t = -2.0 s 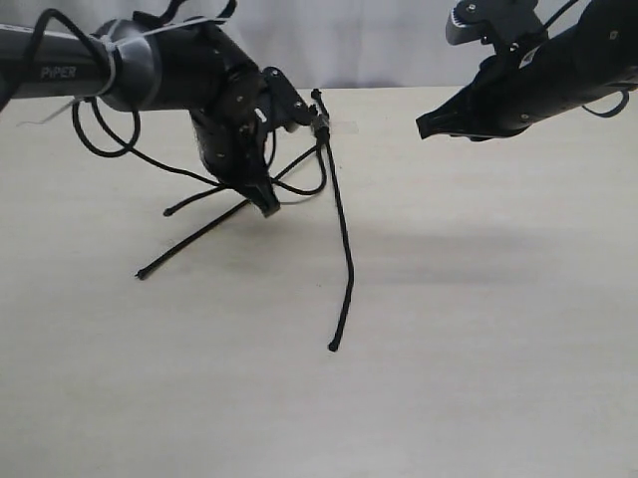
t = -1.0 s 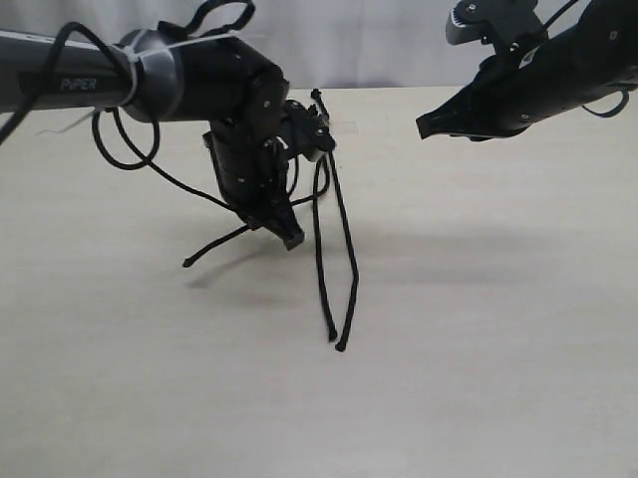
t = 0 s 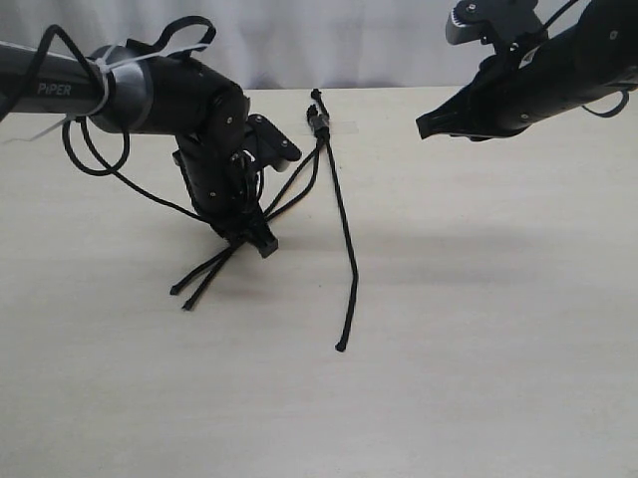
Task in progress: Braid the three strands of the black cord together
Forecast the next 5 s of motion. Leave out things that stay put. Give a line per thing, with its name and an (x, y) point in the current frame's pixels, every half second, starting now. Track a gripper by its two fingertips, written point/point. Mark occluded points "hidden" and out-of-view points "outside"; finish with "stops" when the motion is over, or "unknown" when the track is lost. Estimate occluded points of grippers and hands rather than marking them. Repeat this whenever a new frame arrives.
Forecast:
black three-strand cord: (288, 217) (288, 217) (288, 217) (288, 217) (288, 217) (289, 217) (291, 219) (304, 221) (314, 218) (316, 221) (314, 225)
robot's left gripper: (228, 232)/(236, 241) (221, 231)/(221, 231) (180, 122)/(180, 122) (132, 77)/(132, 77) stops
robot's right gripper: (454, 128)/(457, 127) (454, 128)/(457, 127) (374, 170)/(381, 167) (178, 314)/(215, 286) (178, 305)/(217, 282) (177, 306)/(215, 283) (198, 304)/(212, 295) (269, 300)/(271, 297) (370, 239)/(373, 236) (416, 180)/(420, 178) (301, 287)/(341, 258)

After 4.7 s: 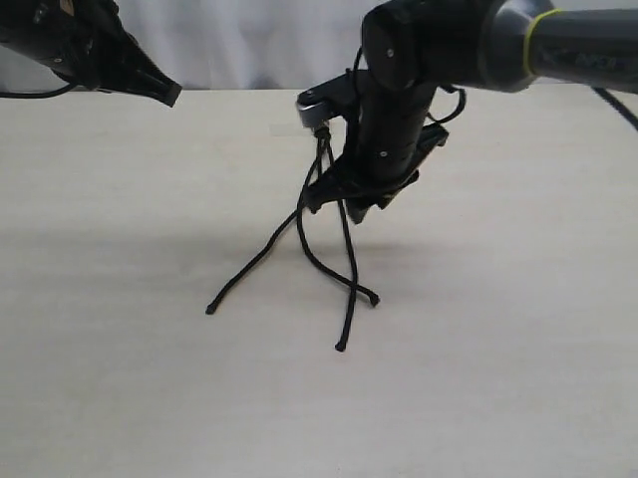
black three-strand cord: (314, 225) (314, 225) (315, 223) (323, 215) (339, 209) (344, 215) (348, 219) (348, 219) (348, 219) (348, 219) (342, 216)
robot's left gripper: (133, 75)/(133, 75) (133, 75)/(134, 75) (134, 75)/(134, 75) (134, 75)/(134, 75) (134, 75)/(134, 75) (135, 76)/(135, 76) (136, 77)/(136, 77) (235, 125)/(235, 125) (371, 272)/(389, 292) (347, 267)/(376, 296) (358, 286)/(360, 287)
robot's right gripper: (358, 217)/(382, 204) (304, 295)/(343, 265) (320, 287)/(324, 284) (362, 207)/(365, 203) (426, 190)/(430, 188) (432, 239)/(436, 237) (410, 252)/(445, 232) (439, 106)/(444, 104) (476, 122)/(480, 121) (489, 122)/(493, 120) (488, 121)/(492, 120)

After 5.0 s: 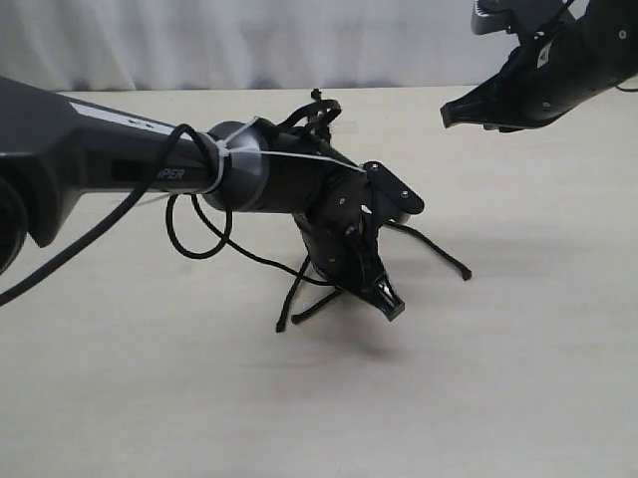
robot's left gripper: (358, 286)/(360, 287) (293, 200)/(294, 201) (277, 222)/(278, 224) (286, 246)/(290, 251) (278, 247)/(285, 256) (275, 238)/(292, 259) (266, 105)/(267, 106) (148, 4)/(148, 4) outside outside outside
robot's right gripper: (488, 121)/(492, 120) (486, 120)/(490, 119) (486, 120)/(490, 119) (485, 121)/(489, 120) (485, 120)/(489, 119) (484, 121)/(488, 120) (478, 128)/(482, 127) (497, 94)/(501, 93) (596, 98)/(602, 98) outside outside

